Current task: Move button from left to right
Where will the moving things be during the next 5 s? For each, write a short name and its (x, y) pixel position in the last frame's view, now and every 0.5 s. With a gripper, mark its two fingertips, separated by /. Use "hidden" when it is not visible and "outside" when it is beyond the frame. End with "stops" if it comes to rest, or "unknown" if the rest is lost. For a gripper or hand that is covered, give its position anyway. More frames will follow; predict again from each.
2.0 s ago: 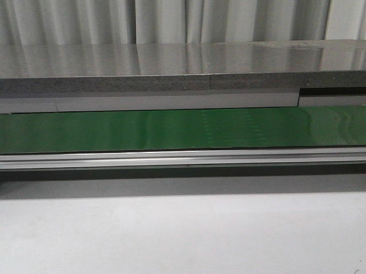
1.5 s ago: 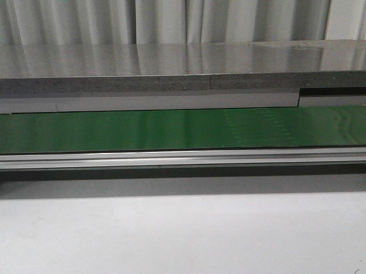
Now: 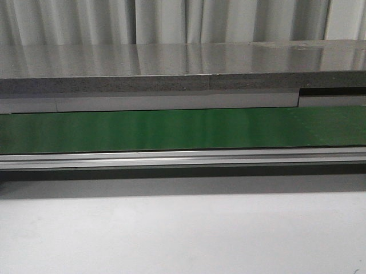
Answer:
black push button with yellow cap: hidden (2, 119) (13, 124) (34, 126) (61, 126) (90, 125) (118, 124) (145, 123) (172, 123) (199, 122) (227, 121)

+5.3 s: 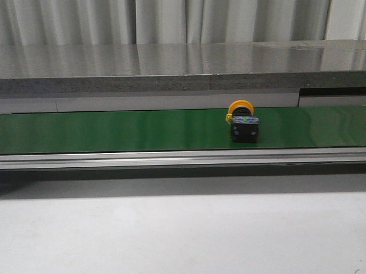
black push button with yellow cap: (243, 121) (272, 121) (300, 120) (323, 115) (329, 97) hidden hidden hidden hidden hidden hidden
robot's right gripper: outside (337, 96)/outside (298, 90)/(334, 92) (302, 127)/(327, 125) (328, 88)/(353, 84) outside outside outside outside outside outside

